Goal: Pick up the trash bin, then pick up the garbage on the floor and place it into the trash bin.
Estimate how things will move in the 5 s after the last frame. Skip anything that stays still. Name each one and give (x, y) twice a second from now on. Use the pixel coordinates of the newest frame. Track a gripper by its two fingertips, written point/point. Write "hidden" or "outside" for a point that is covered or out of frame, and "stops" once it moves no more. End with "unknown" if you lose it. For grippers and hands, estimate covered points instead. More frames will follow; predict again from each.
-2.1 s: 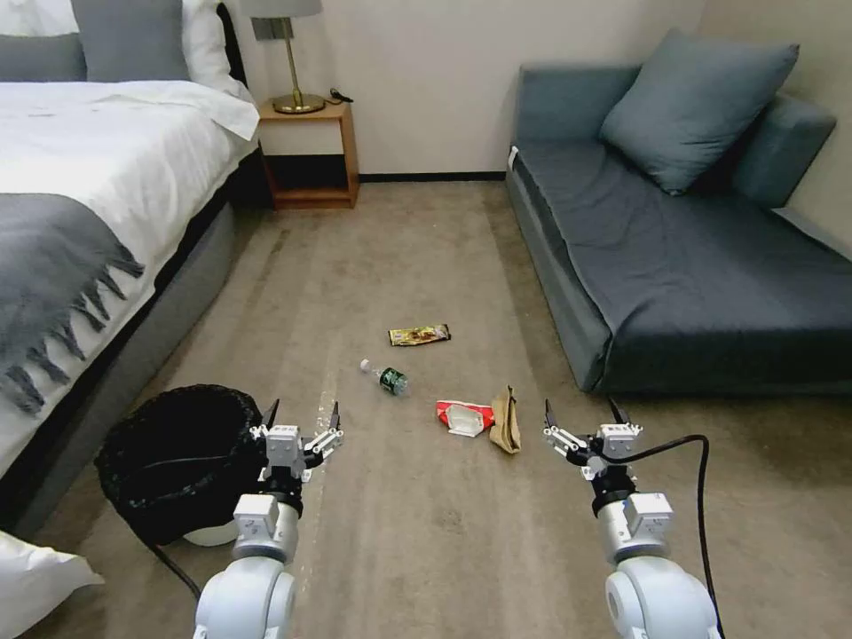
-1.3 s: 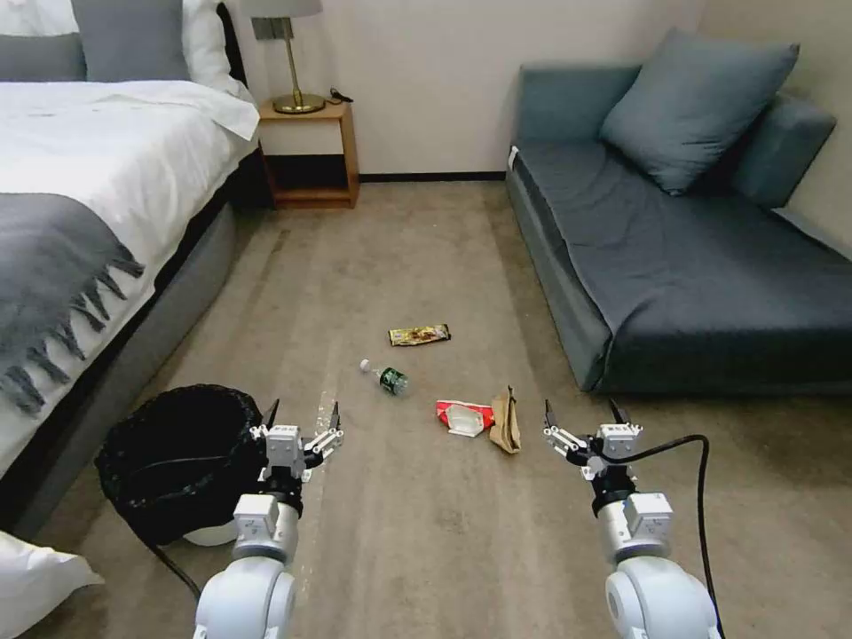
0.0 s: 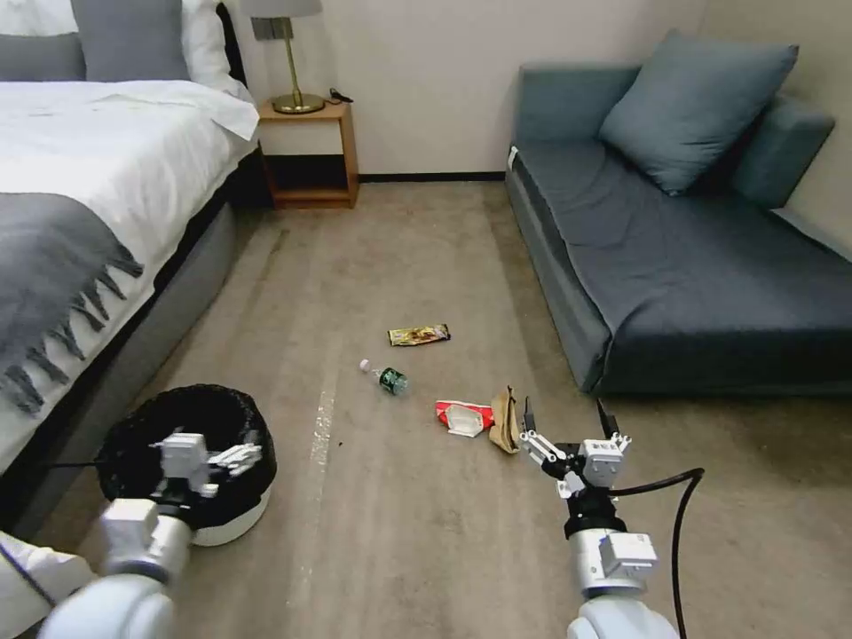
trash bin with black liner: (188, 466) (188, 466) (188, 466) (188, 466) (189, 466) (194, 461) (200, 457) (202, 455) (192, 461) (194, 489) (204, 503)
brown paper bag: (505, 422) (505, 422) (505, 422) (505, 422) (505, 422) (505, 422) (505, 422) (506, 430) (511, 473) (519, 542) (519, 540)
red and white wrapper: (465, 418) (465, 418) (465, 418) (465, 418) (465, 418) (465, 418) (465, 418) (465, 426) (467, 463) (471, 527) (471, 526)
plastic bottle with green label: (386, 378) (386, 378) (386, 378) (386, 378) (386, 378) (386, 378) (386, 378) (385, 385) (381, 417) (374, 471) (374, 470)
yellow snack wrapper: (419, 334) (419, 334) (419, 334) (419, 334) (419, 334) (419, 334) (419, 334) (419, 339) (417, 365) (413, 406) (413, 405)
robot's left gripper: (190, 422)/(254, 423) (59, 415)/(130, 410) (71, 422)/(133, 416) (105, 438)/(147, 431) (124, 449)/(137, 447) (134, 435)/(138, 434) (147, 413)/(150, 412) (134, 429)/(137, 429) (125, 433)/(128, 433) (129, 467)/(131, 466) (140, 500)/(143, 500)
robot's right gripper: (599, 403)/(529, 400) (591, 405)/(524, 404) (601, 406)/(533, 404) (605, 406)/(535, 402) (611, 403)/(540, 399) (611, 404)/(541, 399) (599, 405)/(529, 405) (579, 421)/(513, 427) (568, 430)/(505, 437) (543, 457)/(486, 466) (548, 496)/(497, 503)

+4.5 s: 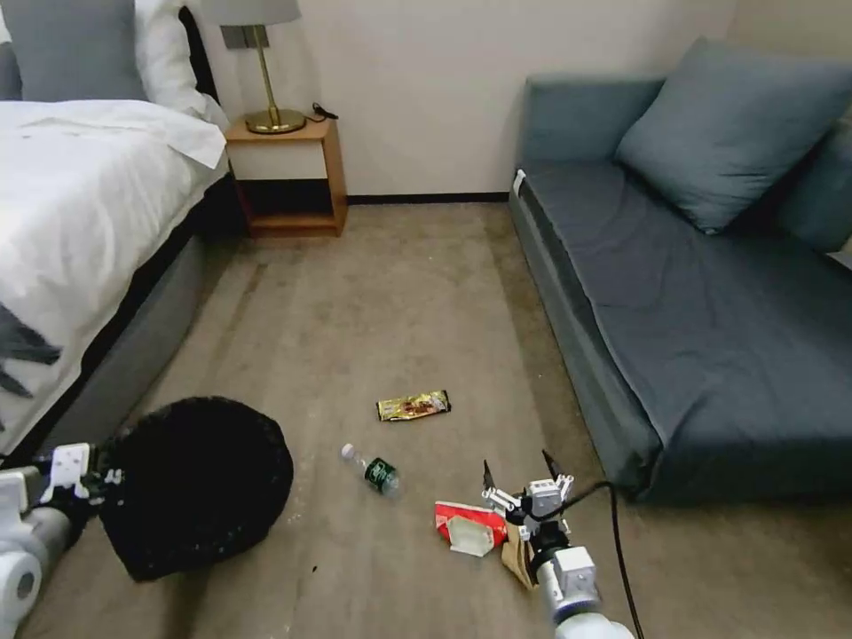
trash bin with black liner: (194, 489) (204, 503) (214, 517) (224, 531) (222, 531) (220, 531) (223, 527) (227, 523) (216, 526) stops
brown paper bag: (519, 542) (519, 540) (519, 538) (519, 537) (406, 475) (293, 413) (265, 469) (245, 521) (234, 539) (226, 538) (229, 533)
robot's left gripper: (129, 467)/(131, 466) (140, 500)/(143, 500) (148, 499)/(151, 499) (156, 500)/(158, 500) (157, 500)/(159, 500) (152, 500)/(155, 500) (160, 493)/(163, 493) (163, 491)/(166, 491) (141, 497)/(144, 496) stops
robot's right gripper: (543, 457)/(486, 466) (548, 496)/(497, 503) (541, 519)/(505, 517) (524, 519)/(513, 518) (507, 465)/(506, 465) (304, 400)/(304, 400) (213, 439)/(210, 440) (240, 437)/(201, 462) (420, 424)/(377, 461) (475, 498)/(456, 526) (467, 519)/(463, 524)

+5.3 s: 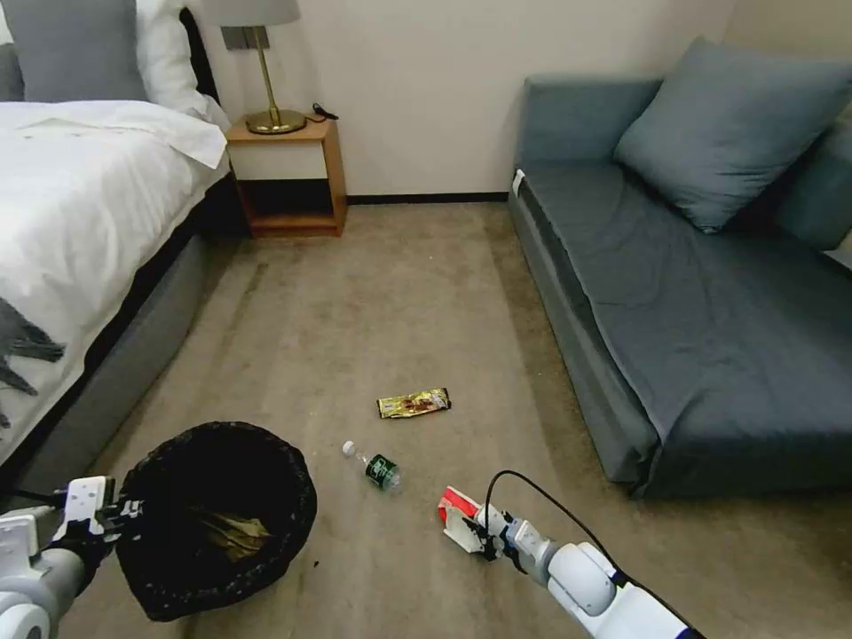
trash bin with black liner: (216, 521) (224, 522) (222, 516) (220, 510) (217, 506) (209, 504) (201, 502) (193, 501) (188, 505) stops
brown paper bag: (229, 532) (238, 534) (237, 525) (236, 516) (234, 508) (228, 507) (221, 505) (215, 505) stops
red and white wrapper: (466, 521) (342, 422) (297, 463) (252, 504) (214, 536) (207, 535) (199, 533) (192, 533) stops
plastic bottle with green label: (374, 467) (374, 467) (374, 467) (374, 467) (373, 475) (370, 513) (366, 551) (364, 571) (365, 567) (366, 562) (371, 550)
yellow snack wrapper: (414, 403) (414, 403) (414, 403) (414, 403) (414, 409) (412, 436) (411, 464) (411, 479) stops
robot's left gripper: (147, 490)/(149, 490) (156, 492)/(158, 492) (162, 485)/(164, 485) (162, 483)/(164, 483) (148, 477)/(150, 477) (142, 477)/(145, 477) (136, 476)/(138, 475) (118, 474)/(120, 474) (116, 477)/(118, 477) stops
robot's right gripper: (465, 516)/(464, 516) (348, 425)/(348, 425) (229, 466)/(228, 466) (250, 453)/(221, 482) (435, 410)/(387, 443) (457, 429)/(408, 459) (452, 433)/(405, 464) (419, 498)/(383, 544) (391, 538)/(357, 587) (380, 539)/(351, 582) (364, 557)/(352, 575)

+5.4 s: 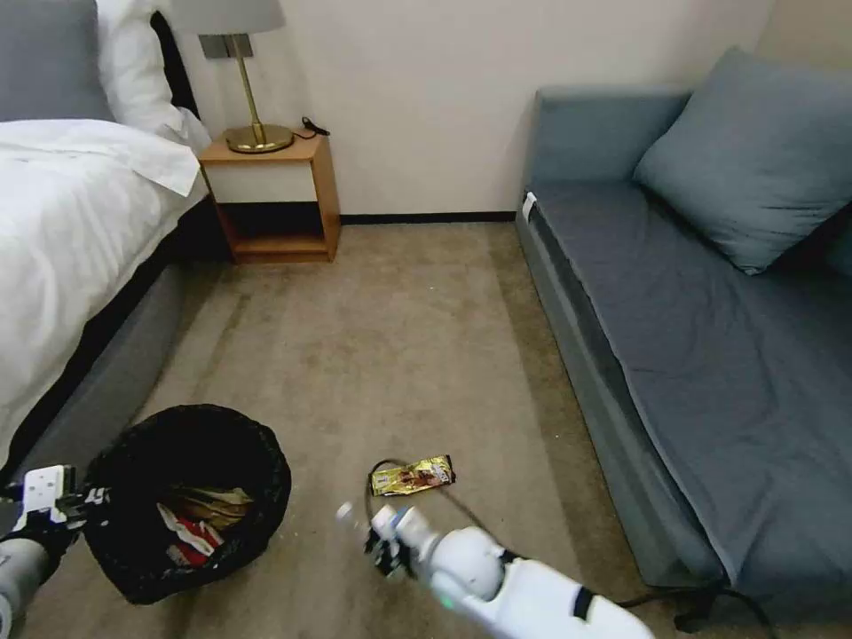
trash bin with black liner: (188, 505) (196, 502) (204, 501) (206, 499) (198, 501) (188, 507) (182, 511) (182, 510) (182, 509) (183, 507) (194, 504)
brown paper bag: (210, 507) (220, 505) (228, 504) (230, 503) (219, 505) (205, 512) (197, 516) (197, 515) (197, 514) (198, 512) (208, 507)
red and white wrapper: (189, 537) (198, 534) (207, 532) (210, 531) (202, 533) (191, 540) (185, 544) (185, 542) (185, 540) (186, 538) (198, 535)
plastic bottle with green label: (374, 540) (298, 463) (210, 432) (148, 455) hidden hidden (230, 500) (230, 499) (230, 498) (231, 496) (242, 492)
yellow snack wrapper: (411, 477) (411, 477) (411, 477) (411, 477) (411, 477) (411, 477) (411, 476) (411, 475) (410, 474) (413, 447) (299, 385)
robot's left gripper: (113, 479)/(116, 478) (119, 476)/(121, 475) (129, 476)/(132, 476) (139, 472)/(142, 471) (124, 480)/(127, 479) (125, 478)/(128, 478) (108, 486)/(110, 485) (111, 485)/(113, 485) (108, 484)/(111, 484) (109, 483)/(112, 482) (118, 480)/(120, 479)
robot's right gripper: (369, 542)/(362, 552) (371, 432)/(361, 439) (170, 428)/(154, 440) (178, 446)/(132, 485) (345, 369)/(298, 417) (419, 423)/(398, 470) (432, 455)/(425, 500) (430, 454)/(425, 489) (426, 467)/(425, 477) (432, 470)/(432, 471) (357, 397)/(357, 397)

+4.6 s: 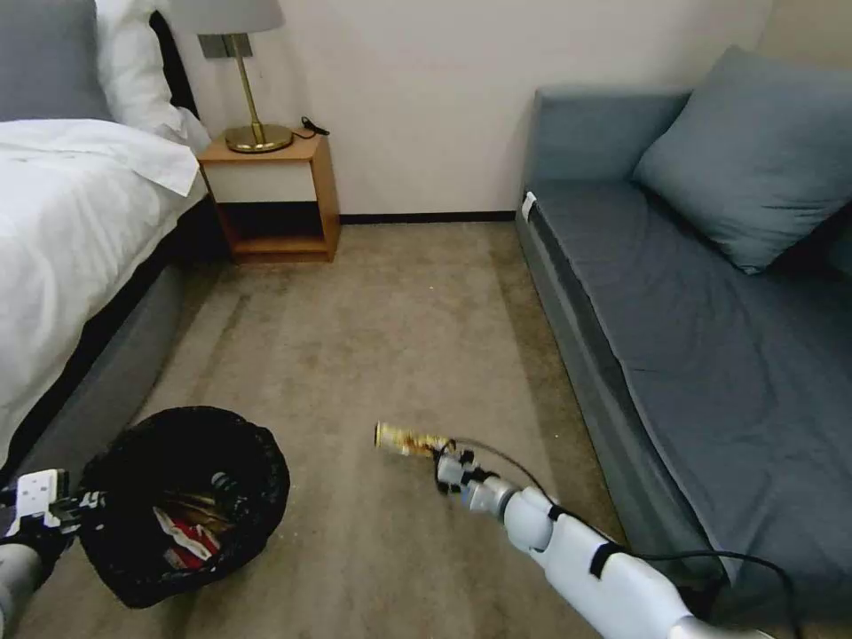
trash bin with black liner: (184, 507) (197, 503) (199, 499) (201, 494) (202, 487) (194, 483) (191, 480) (194, 474) stops
brown paper bag: (198, 511) (210, 506) (213, 502) (216, 498) (219, 489) (214, 487) hidden hidden hidden hidden hidden
red and white wrapper: (186, 538) (201, 534) (204, 534) (207, 535) (212, 529) (208, 523) hidden hidden hidden hidden hidden
plastic bottle with green label: (232, 495) (245, 491) (247, 487) (248, 482) (250, 474) (242, 470) hidden hidden hidden hidden hidden
yellow snack wrapper: (414, 441) (270, 371) (231, 424) (193, 476) (179, 492) (173, 490) (174, 490) (183, 488) hidden hidden hidden
robot's left gripper: (109, 482)/(112, 481) (124, 478)/(126, 478) (129, 477)/(131, 476) (131, 475)/(133, 475) (132, 466)/(134, 465) (126, 469)/(129, 468) (114, 481)/(116, 480) (110, 476)/(129, 462) (54, 423)/(120, 401) (165, 429)/(239, 424) (186, 433)/(258, 431)
robot's right gripper: (432, 455)/(432, 455) (285, 408)/(284, 409) (161, 456)/(155, 461) (236, 420)/(202, 455) (452, 362)/(398, 394) (554, 395)/(492, 411) stops

